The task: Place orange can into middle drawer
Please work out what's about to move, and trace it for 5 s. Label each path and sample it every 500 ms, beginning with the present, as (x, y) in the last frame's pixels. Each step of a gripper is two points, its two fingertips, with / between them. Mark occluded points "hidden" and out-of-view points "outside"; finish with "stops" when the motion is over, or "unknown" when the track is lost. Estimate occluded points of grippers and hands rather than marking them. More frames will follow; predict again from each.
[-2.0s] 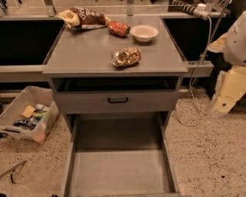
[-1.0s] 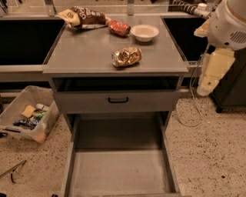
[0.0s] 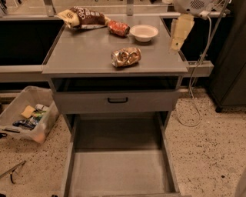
robot gripper: (173, 52)/(163, 1) (170, 53)/(160, 2) (163, 53)/(151, 5) (151, 59)/(139, 13) (140, 68)/(126, 26) (137, 68)/(123, 27) (132, 68)/(117, 30) (131, 70)/(117, 35) (128, 71)/(118, 41) (125, 70)/(118, 45) (123, 66)/(120, 48)

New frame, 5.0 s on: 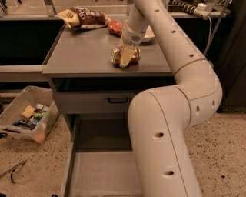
crushed orange can: (126, 55) (134, 44) (145, 33) (138, 52) (131, 74) (132, 83) (133, 93) (128, 112) (125, 120) (123, 127) (121, 139)
robot gripper: (123, 66)/(120, 48) (130, 55)/(128, 36) (140, 45)/(138, 23) (133, 64)/(130, 39) (128, 85)/(124, 64) (128, 95)/(126, 73) (128, 105)/(128, 81) (122, 123)/(123, 102) (121, 131)/(122, 110) (119, 138)/(121, 118) (117, 149)/(120, 130)

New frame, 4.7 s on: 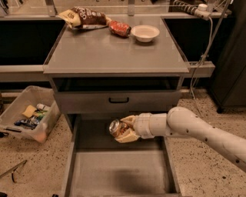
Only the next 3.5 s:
crushed orange can: (122, 130) (121, 143) (119, 157) (119, 160) (119, 163) stops
robot gripper: (118, 140)/(120, 120) (117, 153)/(119, 134) (115, 166)/(118, 148) (115, 169)/(119, 151) (115, 171)/(119, 154) (115, 173)/(119, 156) (115, 173)/(120, 155) (116, 173)/(121, 154)

